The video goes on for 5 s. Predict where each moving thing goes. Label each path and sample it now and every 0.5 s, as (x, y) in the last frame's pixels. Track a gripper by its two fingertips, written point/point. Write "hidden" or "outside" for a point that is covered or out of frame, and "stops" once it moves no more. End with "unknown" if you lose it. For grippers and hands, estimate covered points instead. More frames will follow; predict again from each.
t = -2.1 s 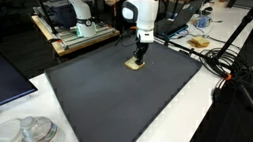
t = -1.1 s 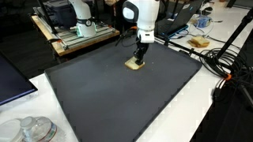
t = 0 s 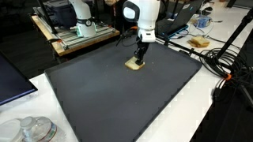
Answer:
small black block: (139, 62) (139, 62) (139, 62) (139, 62) (139, 62) (139, 62) (139, 62) (139, 62) (139, 62) (138, 60) (139, 57)
gripper: (139, 62)/(140, 60) (139, 62)/(140, 60) (139, 62)/(140, 61) (139, 62)/(140, 61) (139, 62)/(140, 61) (139, 62)/(140, 61) (139, 62)/(140, 61) (139, 62)/(140, 60) (138, 61)/(140, 60) (137, 59)/(139, 58) (138, 56)/(140, 55)

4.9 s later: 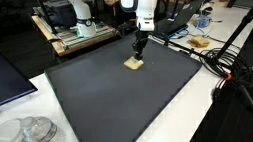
small black block: (138, 57) (140, 56) (141, 55) (144, 56) (147, 56) (150, 56) (150, 57) (148, 58) (147, 61) (145, 62) (142, 64)
gripper: (138, 56)/(139, 55) (139, 54)/(141, 53) (141, 53)/(142, 53) (144, 55)/(145, 55) (148, 55)/(149, 55) (151, 54)/(152, 54) (150, 56)/(151, 55) (148, 58)/(149, 57) (146, 61)/(148, 59) (144, 63)/(146, 61) (139, 67)/(141, 64)

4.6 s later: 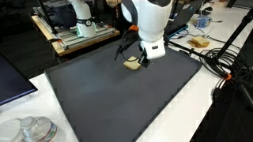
small black block: (144, 63) (142, 65) (139, 67) (136, 63) (134, 57) (133, 54) (133, 52) (133, 50) (136, 49) (137, 50) (136, 55)
gripper: (143, 64)/(145, 61) (139, 68)/(140, 65) (136, 69)/(138, 66) (135, 64)/(136, 61) (131, 58)/(133, 55) (128, 54)/(130, 52) (129, 52)/(131, 50) (132, 50)/(134, 48) (135, 48)/(137, 47) (136, 49)/(137, 48) (135, 55)/(136, 54)

